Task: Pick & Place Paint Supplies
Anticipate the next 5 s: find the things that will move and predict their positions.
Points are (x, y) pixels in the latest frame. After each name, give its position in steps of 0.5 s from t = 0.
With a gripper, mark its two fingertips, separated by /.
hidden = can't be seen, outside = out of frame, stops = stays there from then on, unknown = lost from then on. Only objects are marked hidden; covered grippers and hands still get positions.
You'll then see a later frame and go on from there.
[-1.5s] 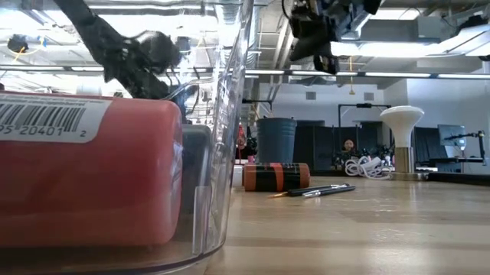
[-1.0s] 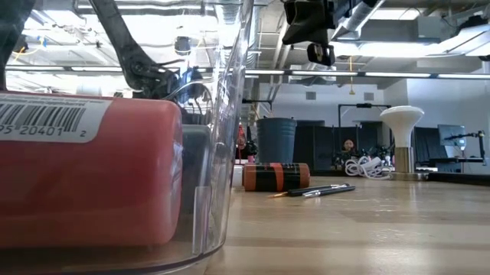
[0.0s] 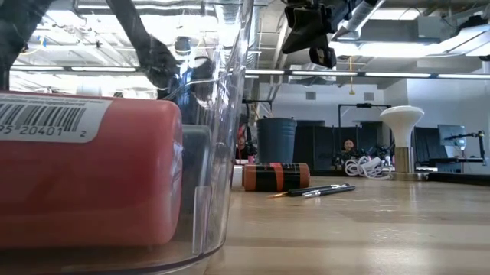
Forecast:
dark gray ribbed cup: (276, 147) (278, 147) (279, 147) (285, 146) stops
robot's left gripper: (234, 175)/(234, 175) (240, 180)/(240, 180) (240, 180)/(240, 180) (240, 178)/(240, 178) (243, 142)/(243, 142) (177, 142)/(177, 142) (174, 110)/(174, 110) (182, 90)/(182, 90) (183, 87)/(183, 87) stops
robot's right gripper: (283, 52)/(283, 52) (293, 56)/(293, 56) (294, 54)/(294, 55) (296, 48)/(295, 54) (282, 52)/(282, 58) (280, 123)/(280, 126) (253, 112)/(254, 115) (246, 136)/(249, 142) (244, 143)/(246, 146) (247, 143)/(247, 146) (255, 143)/(256, 146)

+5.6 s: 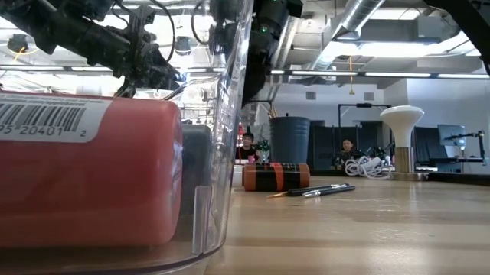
robot's right gripper: (234, 106)/(236, 110) (236, 116)/(230, 117) (245, 140)/(241, 141) (245, 154)/(242, 154) (242, 163)/(240, 162) (251, 179)/(249, 178) (250, 178)/(249, 177) (249, 177)/(249, 177) (253, 182)/(252, 182) (257, 188)/(256, 187) (267, 182)/(267, 182)

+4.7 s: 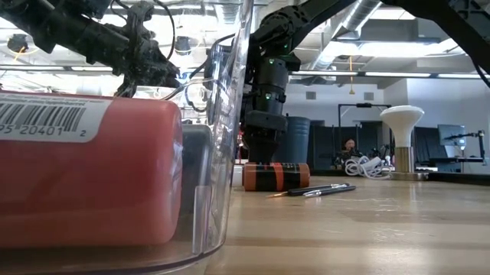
thin black paintbrush: hidden hidden hidden (270, 128) (271, 120) (272, 108) (279, 87) (283, 74) (283, 70) (285, 72) (289, 76)
robot's right gripper: (258, 188)/(258, 188) (271, 173)/(271, 173) (265, 159)/(265, 159) (270, 111)/(270, 111) (269, 88)/(269, 88) (276, 78)/(276, 78) (284, 59)/(284, 59) (290, 43)/(290, 43) (288, 38)/(288, 38) stops

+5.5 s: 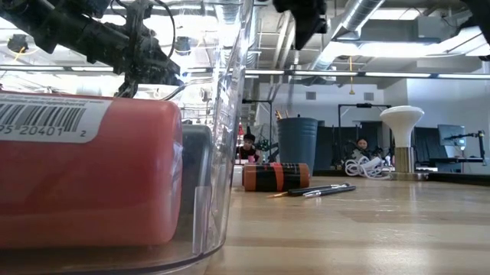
thin black paintbrush: (292, 79) (311, 81) (306, 87) (303, 97) (304, 128) hidden hidden hidden hidden hidden hidden
robot's left gripper: (185, 80)/(185, 80) (186, 79)/(186, 79) (185, 79)/(186, 79) (186, 79)/(186, 78) (186, 78)/(186, 78) (186, 77)/(186, 77) (190, 65)/(190, 65) (203, 37)/(203, 37) (262, 51)/(262, 51) (293, 8)/(293, 7) outside
robot's right gripper: (297, 50)/(297, 50) (317, 50)/(317, 50) (310, 53)/(310, 53) (303, 64)/(303, 64) (302, 73)/(303, 74) (295, 66)/(297, 69) outside/(314, 2) outside (368, 46)/(362, 58) (369, 63)/(362, 75) (339, 45)/(335, 58)

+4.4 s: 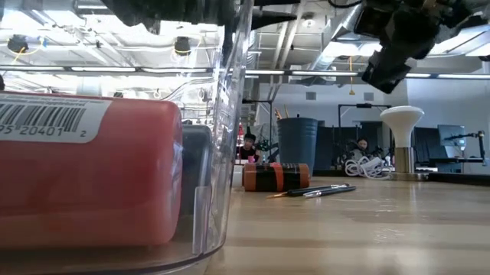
robot's left gripper: (295, 14)/(295, 13) outside outside outside outside outside outside outside outside outside outside
robot's right gripper: (377, 71)/(370, 83) (340, 45)/(336, 57) (344, 25)/(337, 37) (347, 109)/(337, 111) (379, 173)/(368, 174) (357, 158)/(353, 165) (365, 124)/(371, 133) (352, 99)/(360, 108) (365, 138)/(392, 149) (281, 126)/(309, 139) (340, 150)/(361, 156)

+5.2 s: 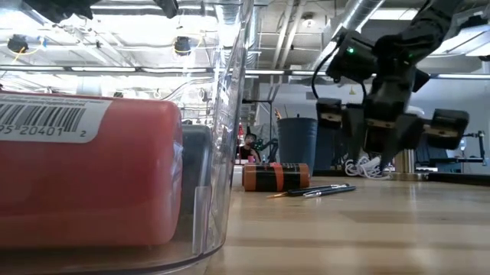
robot's right gripper: (353, 163)/(375, 168) (329, 162)/(351, 170) (332, 165)/(354, 172) (319, 165)/(341, 174) (319, 167)/(341, 176) (329, 176)/(350, 184) (329, 177)/(348, 184) (328, 177)/(347, 184) (326, 176)/(343, 183) (321, 172)/(337, 179) (324, 175)/(341, 183)

